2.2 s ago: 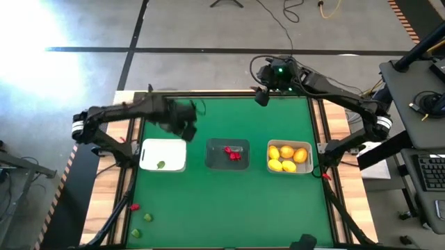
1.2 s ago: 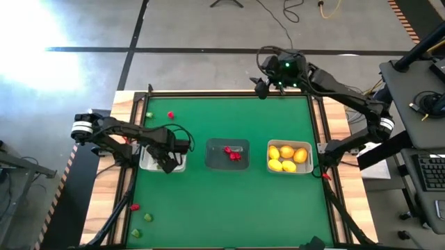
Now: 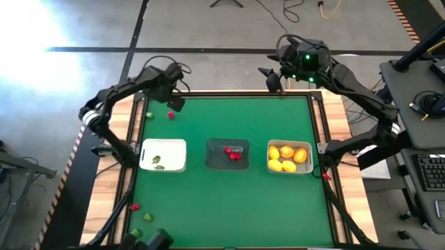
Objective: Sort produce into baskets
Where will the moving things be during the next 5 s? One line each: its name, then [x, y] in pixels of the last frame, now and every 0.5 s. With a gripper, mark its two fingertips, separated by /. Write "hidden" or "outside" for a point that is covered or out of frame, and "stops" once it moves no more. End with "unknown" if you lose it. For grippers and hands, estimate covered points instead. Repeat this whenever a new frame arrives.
green brussels sprout: [149, 115] [149, 115] [149, 115] [149, 115] hidden hidden hidden hidden hidden [168, 154] [168, 154]
red radish: [170, 115] [170, 115] [170, 115] [170, 115] hidden hidden [163, 123] hidden [163, 123] hidden hidden
robot's left gripper: [164, 101]/[170, 105] [161, 109]/[164, 114] [147, 108]/[148, 114] [149, 110]/[151, 118] [148, 116]/[148, 123] [151, 115]/[152, 118] [170, 119]/[172, 120] [167, 150]/[168, 152] [158, 158]/[161, 162] [172, 115]/[178, 122] [160, 115]/[165, 122]
robot's right gripper: [259, 69]/[267, 58] [260, 75]/[268, 64] [264, 81]/[271, 71] [262, 78]/[270, 69] [263, 82]/[271, 73] [264, 84]/[272, 75] [258, 84]/[266, 75] [252, 90]/[258, 80] [251, 91]/[256, 81] [252, 86]/[259, 77] [256, 96]/[263, 87]

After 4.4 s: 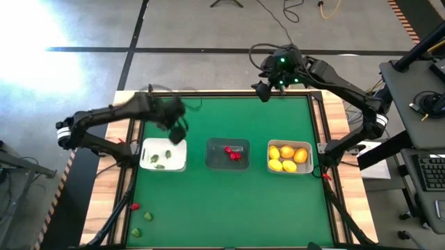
red radish: hidden hidden [163, 123] hidden hidden hidden hidden hidden [221, 152] stops
robot's left gripper: [172, 124]/[178, 132] [160, 116]/[166, 122] [161, 117]/[164, 125] [167, 122]/[168, 124] [203, 119]/[203, 121] [216, 144]/[216, 146] [220, 150]/[220, 152] [222, 145]/[223, 151] [216, 160]/[215, 168] [178, 197]/[177, 204] [155, 211]/[158, 220]
robot's right gripper: [252, 86]/[258, 77] [256, 96]/[263, 87] [256, 96]/[263, 87] [256, 96]/[263, 87] [262, 98]/[267, 87] [268, 102]/[271, 90] [266, 115]/[270, 104] [260, 133]/[265, 123] [249, 149]/[250, 137] [251, 189]/[250, 177] [254, 201]/[253, 188]

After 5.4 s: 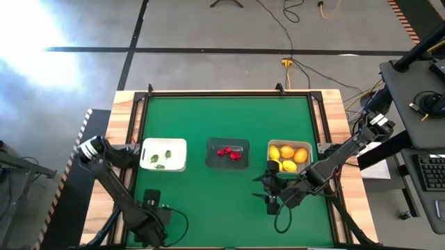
robot's left gripper: [152, 209]/[149, 221] [149, 212]/[145, 222] [149, 214]/[148, 219] [164, 191]/[164, 192] [166, 161]/[167, 162] [167, 153]/[169, 159] [159, 197]/[160, 208] [137, 223]/[134, 234] [134, 233]/[131, 240] [136, 229]/[134, 236] [138, 225]/[134, 235]
robot's right gripper: [252, 193]/[252, 181] [250, 192]/[251, 180] [250, 192]/[251, 180] [249, 194]/[251, 182] [249, 207]/[250, 195] [251, 211]/[251, 199] [248, 205]/[249, 194] [248, 212]/[249, 201] stops

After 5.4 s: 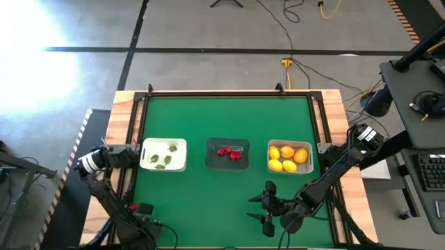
robot's left gripper: [139, 227]/[138, 231] [166, 199]/[166, 202] [169, 158]/[170, 161] [159, 149]/[163, 156] [157, 178]/[160, 188] [135, 197]/[136, 208] [135, 200]/[135, 210] [136, 204]/[135, 214] [138, 213]/[138, 213] [198, 188]/[198, 189] [228, 160]/[228, 161]
robot's right gripper: [247, 213]/[248, 201] [247, 213]/[248, 201] [252, 224]/[253, 212] [255, 229]/[256, 217] [254, 226]/[254, 214] [251, 221]/[251, 209] [250, 222]/[250, 210] [250, 222]/[250, 210] [250, 222]/[250, 210] [250, 219]/[250, 207] [250, 218]/[251, 206]

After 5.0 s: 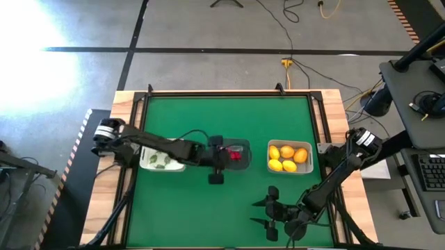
robot's left gripper: [228, 160]/[228, 161] [230, 156]/[230, 160] [224, 148]/[224, 155] [193, 144]/[193, 152] [172, 136]/[173, 142] [175, 139]/[176, 146] stops
robot's right gripper: [250, 218]/[251, 206] [249, 214]/[250, 203] [242, 200]/[243, 187] [238, 191]/[235, 181] [267, 167]/[265, 157] [282, 163]/[280, 155] [282, 162]/[281, 157] [278, 151]/[278, 149] stops

